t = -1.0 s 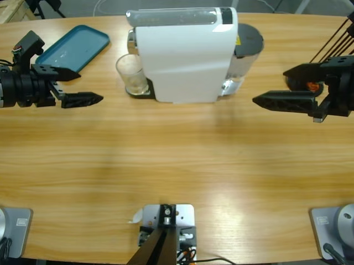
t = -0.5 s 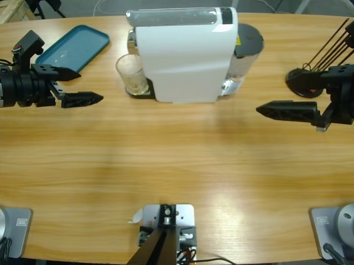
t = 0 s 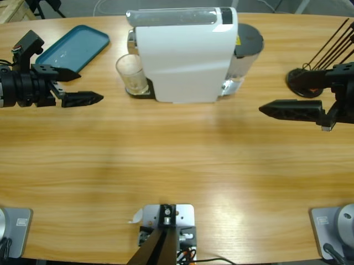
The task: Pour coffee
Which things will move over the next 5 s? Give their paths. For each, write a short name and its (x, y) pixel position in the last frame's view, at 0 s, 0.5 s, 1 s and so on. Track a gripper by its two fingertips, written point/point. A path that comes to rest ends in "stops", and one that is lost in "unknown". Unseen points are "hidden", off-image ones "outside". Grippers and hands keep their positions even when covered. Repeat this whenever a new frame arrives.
clear glass cup: (132, 75) (132, 75) (132, 75) (132, 75) (132, 75) (132, 75) (132, 75) (125, 71) (103, 60) (81, 48) (61, 29)
robot's left gripper: (68, 70)/(89, 92) (68, 70)/(89, 92) (76, 61)/(97, 84) (81, 48)/(94, 81) (100, 50)/(112, 78) (111, 53)/(121, 80) (124, 51)/(133, 77) (131, 63)/(132, 65) (130, 65)/(130, 65) (65, 27)/(65, 27) (53, 16)/(53, 16)
robot's right gripper: (279, 107)/(306, 81) (281, 111)/(308, 84) (290, 121)/(316, 93) (296, 124)/(321, 95) (291, 113)/(318, 87) (289, 109)/(317, 84) (282, 107)/(310, 84) (281, 106)/(310, 83) (281, 106)/(310, 83) (281, 104)/(310, 81) (275, 94)/(304, 72)

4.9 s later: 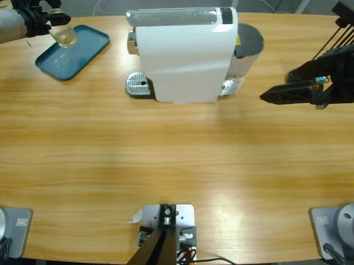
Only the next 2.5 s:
clear glass cup: (60, 28) (65, 36) (66, 39) stops
robot's left gripper: (51, 15)/(51, 15) (59, 24)/(59, 24) (52, 28)/(70, 28) (48, 35)/(74, 35) outside/(24, 14) outside/(16, 79)
robot's right gripper: (278, 94)/(307, 72) (269, 90)/(298, 70) (268, 90)/(298, 70) (270, 92)/(299, 73) (277, 96)/(307, 76) (284, 120)/(310, 96)

